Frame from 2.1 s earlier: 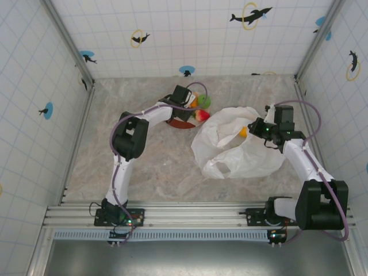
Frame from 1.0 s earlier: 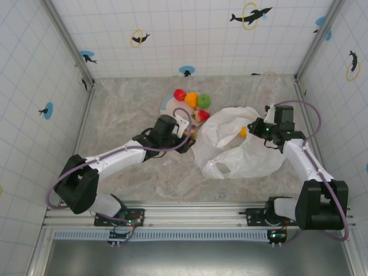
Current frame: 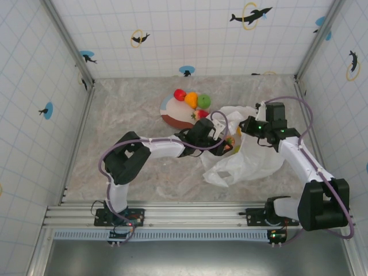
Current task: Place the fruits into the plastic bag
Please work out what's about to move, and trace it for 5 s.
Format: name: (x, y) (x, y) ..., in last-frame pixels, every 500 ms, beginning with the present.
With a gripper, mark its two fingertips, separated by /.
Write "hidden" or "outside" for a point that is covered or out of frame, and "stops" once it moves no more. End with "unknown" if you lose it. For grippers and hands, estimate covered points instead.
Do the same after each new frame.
red strawberry: (201, 116) (201, 116) (201, 116) (201, 116) (201, 116) (201, 116) (201, 116) (201, 116) hidden hidden (187, 142)
robot's left gripper: (225, 144)/(232, 149) (230, 143)/(238, 146) (226, 140)/(237, 144) (214, 143)/(225, 150) (204, 140)/(213, 149) (180, 116)/(194, 120) (188, 112)/(202, 117) (192, 110)/(206, 116) (194, 111)/(206, 116) (191, 116)/(200, 120) (178, 125)/(188, 128)
robot's right gripper: (239, 124)/(239, 124) (238, 124)/(238, 124) (242, 122)/(242, 122) (245, 125)/(245, 125) (245, 125)/(245, 125) (248, 127)/(248, 127) stops

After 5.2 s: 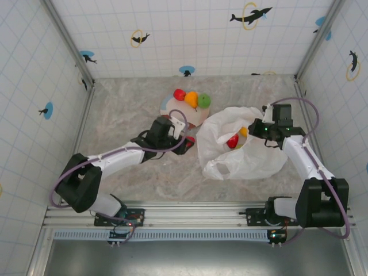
red strawberry: (187, 142) (219, 153) hidden hidden hidden hidden hidden hidden hidden hidden hidden
robot's left gripper: (184, 139)/(193, 143) (216, 149)/(223, 156) (233, 157)/(240, 165) (223, 151)/(233, 160) (205, 154)/(214, 163) (191, 153)/(201, 159) (205, 155)/(208, 156) (225, 143)/(225, 143) (222, 144)/(223, 144) (199, 139)/(209, 144) (173, 112)/(187, 113)
robot's right gripper: (248, 127)/(248, 127) (244, 128)/(244, 128) (243, 125)/(244, 125) (243, 125)/(244, 125) (244, 126)/(244, 126) (244, 127)/(244, 127) (244, 126)/(244, 127) (256, 116)/(256, 116) (261, 114)/(261, 114) (256, 115)/(256, 115) (255, 117)/(255, 117)

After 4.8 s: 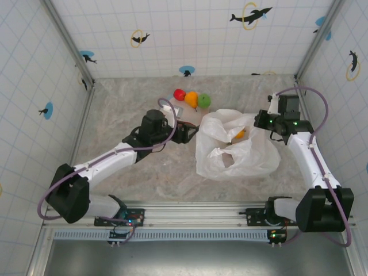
red apple: (180, 95) (180, 95) (180, 95) (180, 95) (179, 95) (175, 95) (168, 105) (191, 140) (204, 148) (217, 156) hidden
robot's left gripper: (186, 125)/(198, 129) (162, 95)/(176, 91) (167, 88)/(181, 84) (169, 93)/(183, 89) (173, 96)/(185, 91) (173, 97)/(182, 94) (166, 108)/(174, 105) (189, 140)/(196, 144) (199, 146)/(207, 150) (217, 151)/(224, 157) (220, 146)/(231, 153)
robot's right gripper: (255, 118)/(255, 118) (255, 116)/(255, 116) (255, 117)/(255, 117) (255, 117)/(255, 117) (255, 118)/(255, 118) (254, 120)/(254, 120) (253, 117)/(253, 117) (245, 116)/(245, 116) (240, 117)/(240, 117) (237, 120)/(237, 120) (242, 120)/(242, 120)

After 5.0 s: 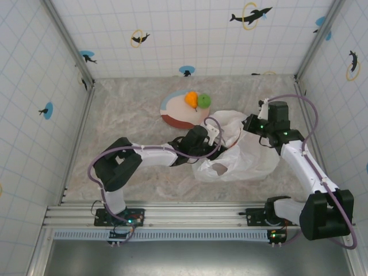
robot's left gripper: (220, 146)/(231, 153) (206, 140)/(218, 147) (192, 136)/(205, 144) (182, 125)/(194, 131) (172, 104)/(188, 103) (178, 99)/(194, 97) (181, 97)/(196, 94) (182, 99)/(195, 94) (183, 100)/(195, 95) (183, 100)/(195, 96) (183, 99)/(193, 96)
robot's right gripper: (242, 120)/(242, 120) (245, 120)/(245, 120) (247, 121)/(247, 121) (250, 121)/(250, 121) (259, 123)/(260, 123) (258, 122)/(258, 122) (255, 121)/(256, 121) stops

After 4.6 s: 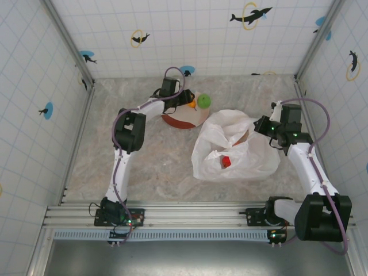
orange pear: (190, 100) (187, 99) (190, 118) (195, 142) (204, 151) (212, 151) (221, 147) hidden (223, 147) (220, 148) (223, 148)
robot's left gripper: (184, 100)/(194, 97) (182, 99)/(191, 96) (169, 106)/(179, 103) (187, 137)/(197, 141) (200, 147)/(209, 155) (206, 143)/(215, 152) (218, 139)/(229, 146) (221, 137)/(235, 145) (204, 137)/(217, 146) (184, 137)/(197, 145) (199, 152)/(200, 153)
robot's right gripper: (254, 122)/(254, 122) (254, 122)/(254, 122) (252, 121)/(252, 122) (248, 121)/(248, 121) (247, 121)/(247, 121) (246, 121)/(246, 121) (245, 122)/(245, 122) (246, 121)/(246, 121) (250, 122)/(250, 122) (251, 122)/(251, 122) (254, 120)/(254, 120)

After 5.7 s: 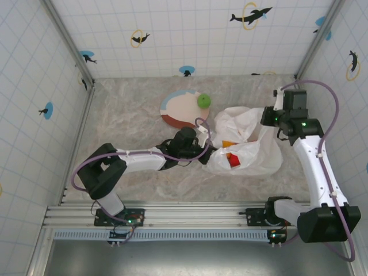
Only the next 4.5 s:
green apple: (204, 101) (204, 101) (204, 101) (204, 101) (204, 101) (204, 101) (202, 110) (198, 123) (198, 136) (212, 145)
robot's left gripper: (221, 153)/(222, 154) (202, 133)/(212, 140) (184, 110)/(200, 112) (190, 99)/(207, 102) (195, 97)/(211, 100) (198, 100)/(210, 102) (196, 102)/(207, 104) (182, 105)/(194, 107) (197, 138)/(205, 145) (209, 145)/(217, 152)
robot's right gripper: (265, 112)/(265, 113) (258, 118)/(258, 118) (258, 118)/(258, 118) (259, 119)/(259, 119) (259, 119)/(259, 119) (258, 119)/(258, 119) (258, 120)/(258, 120) (257, 119)/(257, 119) (253, 118)/(254, 118) (250, 119)/(250, 119)

